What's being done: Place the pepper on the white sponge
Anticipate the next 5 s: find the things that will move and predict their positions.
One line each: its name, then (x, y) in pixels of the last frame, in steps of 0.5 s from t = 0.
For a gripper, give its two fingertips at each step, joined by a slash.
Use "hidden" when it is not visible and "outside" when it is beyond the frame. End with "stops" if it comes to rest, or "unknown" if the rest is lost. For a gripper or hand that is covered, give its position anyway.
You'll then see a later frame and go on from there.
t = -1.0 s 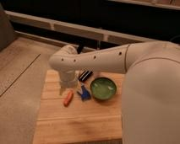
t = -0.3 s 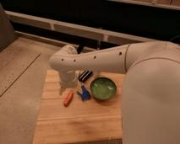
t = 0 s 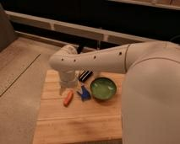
robot's right gripper: (63, 95)/(80, 93) (63, 95)/(80, 93) (63, 95)/(80, 93) (59, 92)/(76, 87) (53, 88)/(68, 82) (57, 92)/(72, 88) (60, 98)/(75, 95) (60, 98)/(74, 95) (57, 100)/(72, 97) (58, 102)/(71, 101) (65, 100)/(68, 99)

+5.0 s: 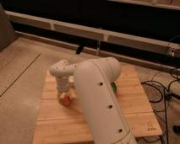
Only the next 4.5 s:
orange-red pepper: (67, 99) (68, 98) (72, 95) (76, 94) hidden hidden hidden hidden hidden hidden
robot's right gripper: (65, 100)/(68, 99) (67, 98)/(68, 98) (72, 95)/(73, 95) (76, 94)/(77, 94) (79, 90)/(80, 90) (80, 90)/(81, 90) (83, 92)/(85, 91) (81, 91)/(88, 90) (81, 91)/(89, 90) (77, 91)/(93, 89)

